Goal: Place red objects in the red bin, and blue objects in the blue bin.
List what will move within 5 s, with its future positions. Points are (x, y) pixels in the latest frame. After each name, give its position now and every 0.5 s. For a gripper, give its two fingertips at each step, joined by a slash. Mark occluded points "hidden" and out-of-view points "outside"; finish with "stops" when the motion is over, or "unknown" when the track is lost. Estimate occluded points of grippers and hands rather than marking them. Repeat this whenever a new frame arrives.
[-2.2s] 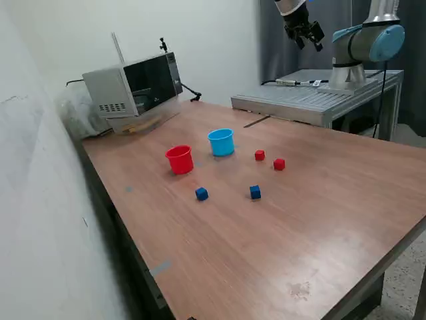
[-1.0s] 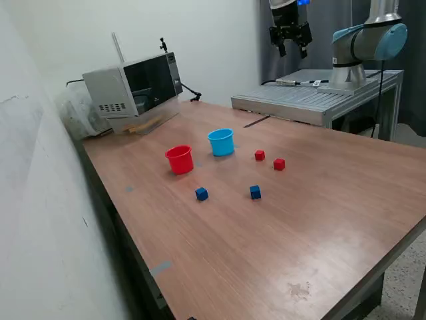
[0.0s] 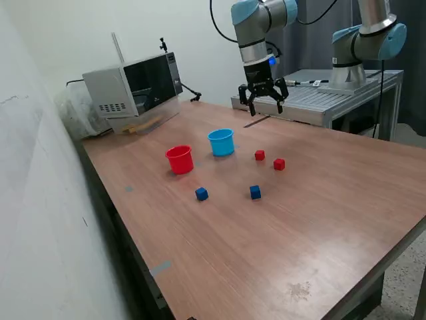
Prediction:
red cube: (260, 155) (260, 155) (260, 155) (260, 155) (259, 155) (259, 155) (246, 151) (223, 142) (191, 131) (177, 141) (178, 150)
gripper: (256, 115)/(281, 113) (249, 135)/(273, 133) (248, 147)/(271, 146) (245, 151)/(268, 150) (246, 152)/(268, 151) (255, 154)/(264, 154) (257, 155)/(257, 155) (221, 141)/(221, 141) (189, 130)/(189, 130) (177, 143)/(177, 143) (175, 145)/(175, 145)

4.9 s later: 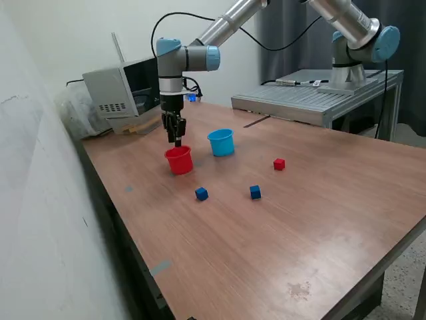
red cube: (279, 164) (279, 164) (279, 164) (279, 164) (279, 164) (279, 164) (279, 164) (273, 161) (245, 143) (217, 126) (189, 117)
gripper: (175, 146)/(175, 146) (184, 126)/(195, 131) (236, 124)/(257, 124) (264, 137)/(288, 136) (273, 158)/(297, 159) (259, 159)/(281, 162) (265, 159)/(288, 162) (267, 160)/(291, 162) (277, 164)/(277, 164) (224, 131)/(224, 131) (191, 120)/(191, 120)

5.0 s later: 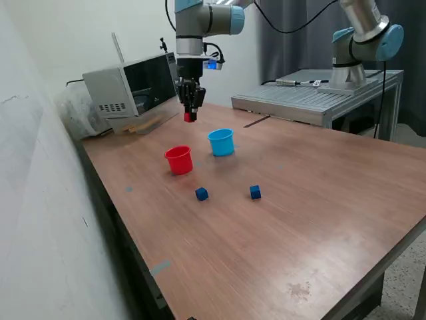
red cube: (189, 117) (178, 134) (179, 147) hidden hidden hidden hidden hidden hidden hidden hidden
gripper: (191, 120)/(191, 120) (180, 137)/(180, 137) (178, 145)/(178, 145) (176, 130)/(186, 136) (201, 128)/(219, 132) (201, 147)/(220, 152) (198, 175)/(216, 183) (196, 184)/(213, 193) (194, 185)/(209, 195) (194, 185)/(209, 196) (201, 195)/(201, 195)

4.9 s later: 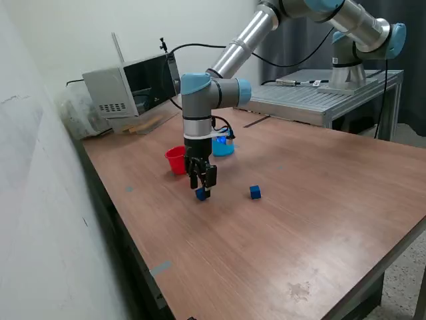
blue cube: (202, 194) (198, 192) (207, 166) (215, 139) (220, 123) hidden hidden hidden hidden hidden hidden
gripper: (198, 192)/(204, 196) (198, 193)/(198, 193) (200, 152)/(200, 152) (219, 128)/(219, 128) (221, 125)/(221, 125) (214, 118)/(225, 127) (230, 125)/(246, 132) (251, 137)/(276, 141) (246, 165)/(265, 175) (244, 172)/(255, 188) (256, 177)/(270, 193)

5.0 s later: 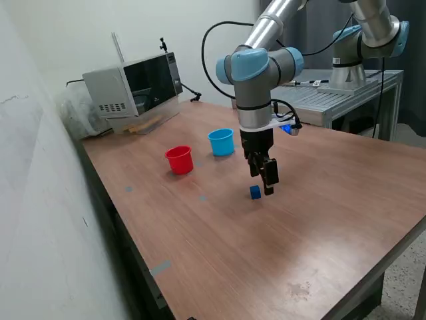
blue cube: (255, 192) (255, 192) (255, 192) (255, 192) (255, 192) (252, 191) (220, 142) (226, 113) (223, 113) hidden hidden
gripper: (256, 177)/(270, 193) (257, 181)/(269, 199) (257, 182)/(267, 199) (250, 181)/(258, 198) (256, 193)/(256, 193) (254, 192)/(254, 192) (222, 144)/(222, 144) (227, 114)/(227, 114) (224, 113)/(224, 113) (218, 124)/(218, 124) (218, 113)/(224, 123)

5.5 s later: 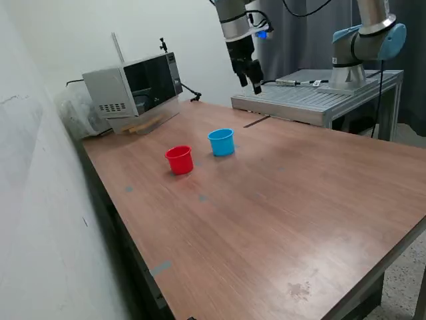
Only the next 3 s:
gripper: (246, 87)/(258, 94) (292, 56)/(312, 60) (314, 34)/(335, 35) (319, 28)/(341, 30) stops

